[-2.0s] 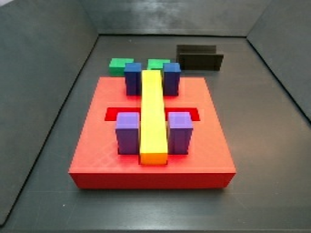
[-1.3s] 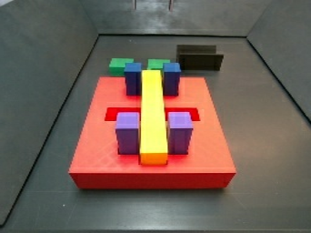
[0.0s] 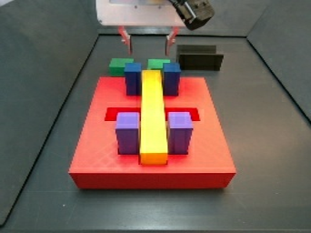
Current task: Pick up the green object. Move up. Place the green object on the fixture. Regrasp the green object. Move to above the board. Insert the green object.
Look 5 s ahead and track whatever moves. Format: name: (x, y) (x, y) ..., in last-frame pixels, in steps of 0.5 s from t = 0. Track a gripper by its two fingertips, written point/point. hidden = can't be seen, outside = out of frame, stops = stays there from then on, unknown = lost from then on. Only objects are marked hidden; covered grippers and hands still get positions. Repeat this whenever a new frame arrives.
green arch-shaped block: (139, 71) (139, 71) (139, 71) (139, 71) (139, 71) (138, 71) (135, 71) (135, 71) (136, 69) (137, 58) (145, 47)
gripper: (166, 53)/(132, 53) (161, 63)/(127, 63) (157, 72)/(124, 73) (156, 78)/(123, 79) (155, 81)/(122, 82) (148, 82)/(128, 82) (142, 81)/(128, 81) (141, 82)/(127, 82) (142, 82)/(127, 82) (141, 65)/(126, 65) (150, 55)/(135, 55)

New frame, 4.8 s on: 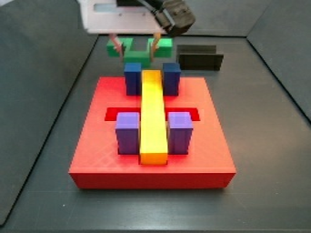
green arch-shaped block: (138, 51) (154, 41) (166, 39) (178, 37) (189, 37) (195, 31) (201, 31) (205, 34) (206, 38) (203, 43) (201, 47)
gripper: (145, 61)/(129, 61) (160, 46)/(145, 46) (174, 38)/(159, 38) (185, 34)/(169, 34) (196, 32)/(180, 33) (204, 21)/(188, 23) (210, 21)/(195, 23) (217, 21)/(202, 23) (217, 30)/(203, 31) (213, 37)/(199, 39) (217, 41)/(191, 42)

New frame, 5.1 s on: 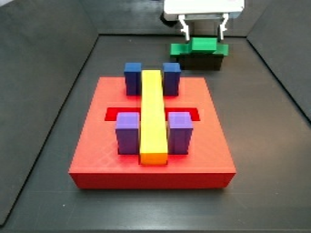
gripper: (220, 40)/(188, 42) (228, 32)/(196, 34) (237, 17)/(203, 19) (237, 12)/(204, 11) (235, 16)/(202, 11) (231, 16)/(199, 10) (229, 18)/(198, 12) (228, 22)/(197, 16) (229, 32)/(197, 28) (226, 35)/(195, 32) (221, 41)/(190, 39)

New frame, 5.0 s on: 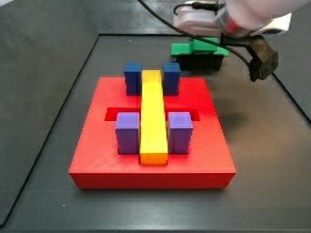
gripper: (221, 41)/(190, 39) (217, 46)/(187, 45) (214, 49)/(185, 47) (207, 49)/(194, 48) (206, 48)/(192, 47) (204, 48)/(191, 47) (212, 18)/(197, 16) outside outside outside outside

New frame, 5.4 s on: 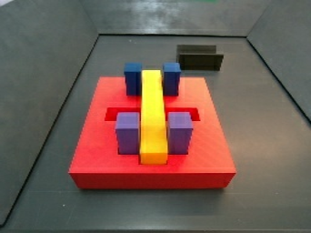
green arch-shaped block: hidden (164, 12) (170, 32) (160, 60) (151, 76) (149, 79) (150, 80) (151, 82) (150, 87) (151, 91) (153, 91)
gripper: outside outside (184, 11)/(154, 11) (173, 50)/(146, 51) (160, 67)/(135, 69) (160, 67)/(135, 69) (162, 68)/(137, 70) (163, 70)/(138, 72) (160, 75)/(136, 77) (163, 82)/(139, 83) (164, 81)/(141, 82)

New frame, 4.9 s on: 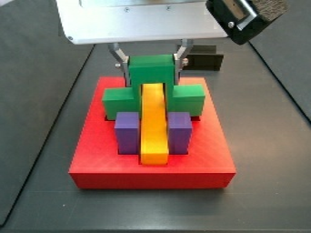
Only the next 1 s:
green arch-shaped block: (153, 91) (152, 94) (151, 100)
gripper: (164, 81)/(140, 82) (163, 84)/(139, 85) (162, 89)/(139, 90)

